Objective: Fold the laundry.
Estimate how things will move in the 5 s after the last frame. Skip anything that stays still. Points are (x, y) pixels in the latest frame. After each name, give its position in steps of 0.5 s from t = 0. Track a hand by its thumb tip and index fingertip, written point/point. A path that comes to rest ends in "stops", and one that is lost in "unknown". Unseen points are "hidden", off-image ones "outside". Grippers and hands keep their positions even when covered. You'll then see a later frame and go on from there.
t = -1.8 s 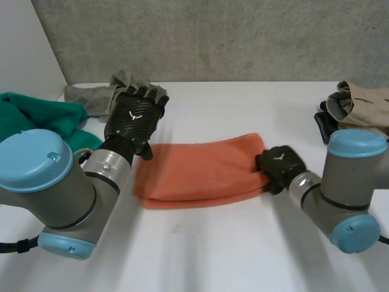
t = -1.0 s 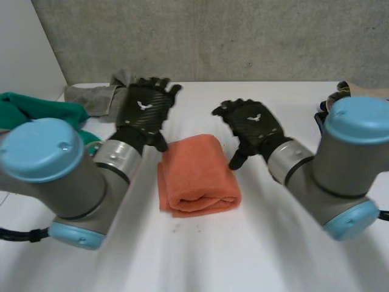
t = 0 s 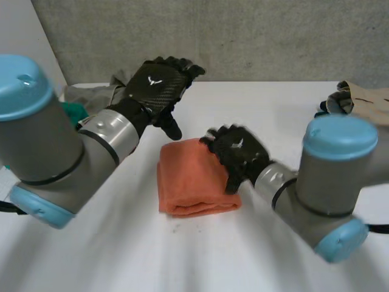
orange towel: (197, 178) (199, 173) (202, 168) (301, 67) (364, 84) (372, 96) stops
green towel: (41, 130) (41, 130) (41, 130) (41, 130) (41, 130) (41, 130) (41, 130) (61, 137) (109, 153) (157, 169) (182, 175)
left robot hand: (177, 137)/(202, 71) (187, 148)/(219, 81) (197, 160)/(236, 90) (191, 154)/(233, 85) (189, 157)/(230, 89) (166, 135)/(197, 63) (137, 106)/(155, 30) (132, 96)/(144, 19) (159, 114)/(179, 40) (187, 133)/(213, 61) (182, 141)/(207, 81)
right robot hand: (230, 192)/(201, 140) (221, 191)/(200, 152) (212, 191)/(198, 165) (316, 78)/(305, 53) (380, 99)/(375, 79) (379, 97)/(381, 65) (368, 78)/(376, 30) (354, 82)/(364, 25) (339, 119)/(338, 63) (323, 156)/(313, 102) (304, 179)/(287, 129)

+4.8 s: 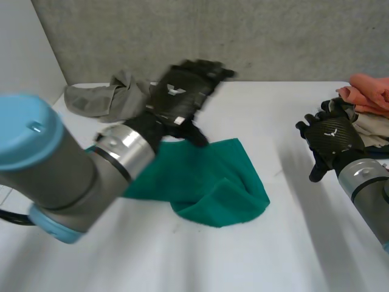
green towel: (185, 178) (176, 170) (167, 161) (175, 157) (177, 144) (171, 129) (159, 118) (148, 111) (192, 139) (210, 161) (217, 179)
left robot hand: (204, 144)/(233, 74) (149, 136)/(168, 91) (93, 128)/(103, 109) (100, 86)/(112, 68) (102, 46)/(120, 29) (93, 25)/(115, 10) (92, 15)/(113, 3) (89, 18)/(108, 5) (98, 88)/(114, 68) (108, 121)/(121, 101) (118, 141)/(129, 122)
right robot hand: (314, 179)/(298, 125) (289, 179)/(270, 135) (265, 179)/(241, 144) (278, 176)/(249, 129) (244, 171)/(230, 128) (224, 139)/(216, 113) (238, 138)/(220, 94) (205, 139)/(193, 115) (253, 157)/(234, 132) (285, 172)/(266, 147) (307, 184)/(292, 162)

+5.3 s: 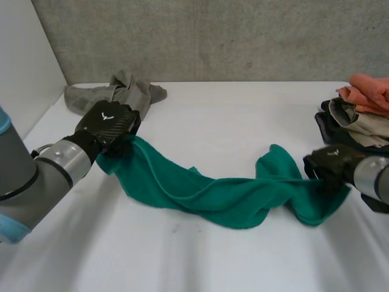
green towel: (222, 190) (215, 182) (208, 174) (201, 165) (199, 166) (203, 191) (205, 189) (207, 168) (218, 168) (239, 173) (243, 176)
left robot hand: (123, 153)/(133, 135) (116, 167)/(127, 149) (108, 182)/(121, 163) (100, 196)/(114, 176) (94, 208)/(106, 186) (81, 244)/(100, 218) (89, 208)/(106, 186) (110, 146)/(122, 118) (115, 145)/(129, 97) (103, 158)/(117, 105) (92, 167)/(105, 110)
right robot hand: (320, 191)/(308, 172) (320, 198)/(306, 177) (320, 206)/(304, 183) (320, 213)/(302, 189) (321, 202)/(306, 178) (345, 237)/(322, 210) (335, 203)/(314, 179) (309, 143)/(294, 113) (322, 145)/(306, 106) (356, 153)/(343, 126) (326, 167)/(315, 150)

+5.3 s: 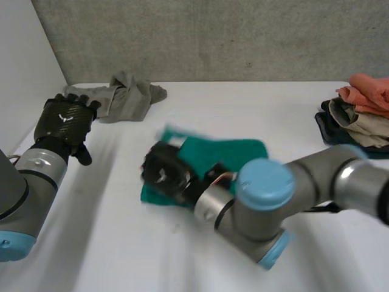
orange towel: (372, 96) (372, 96) (372, 96) (372, 96) (372, 96) (372, 96) (372, 96) (372, 96) (372, 96) (369, 108) (368, 106)
green towel: (205, 170) (207, 176) (202, 177) (190, 181) (191, 182) (189, 184) (186, 180) (236, 132) (362, 27) (371, 86) (368, 87)
left robot hand: (86, 162)/(97, 104) (139, 165)/(159, 109) (132, 158)/(150, 99) (143, 166)/(154, 107) (174, 180)/(184, 124) (185, 175)/(211, 114) (195, 171)/(241, 102) (189, 165)/(234, 97) (181, 155)/(222, 86) (183, 160)/(224, 92) (181, 156)/(220, 86)
right robot hand: (155, 190)/(144, 172) (242, 199)/(223, 159) (216, 181)/(200, 155) (178, 200)/(159, 166) (216, 186)/(195, 136) (217, 197)/(193, 151) (209, 208)/(188, 173) (258, 148)/(243, 123) (388, 38)/(378, 15) outside outside

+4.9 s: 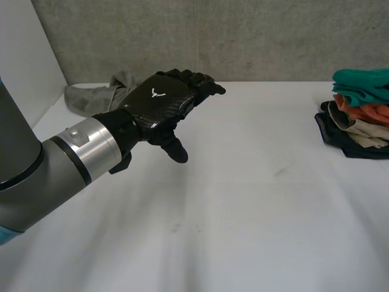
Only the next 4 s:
left robot hand: (183, 159)/(223, 91) (173, 141)/(210, 69) (140, 133)/(167, 80) (106, 126)/(123, 91) (96, 127)/(113, 97) (93, 129)/(112, 100) stops
right robot hand: outside outside outside (305, 190)/(283, 139) (319, 198)/(297, 147) (333, 206)/(312, 154) (343, 211)/(322, 157) (347, 215)/(326, 161) (347, 217)/(326, 162)

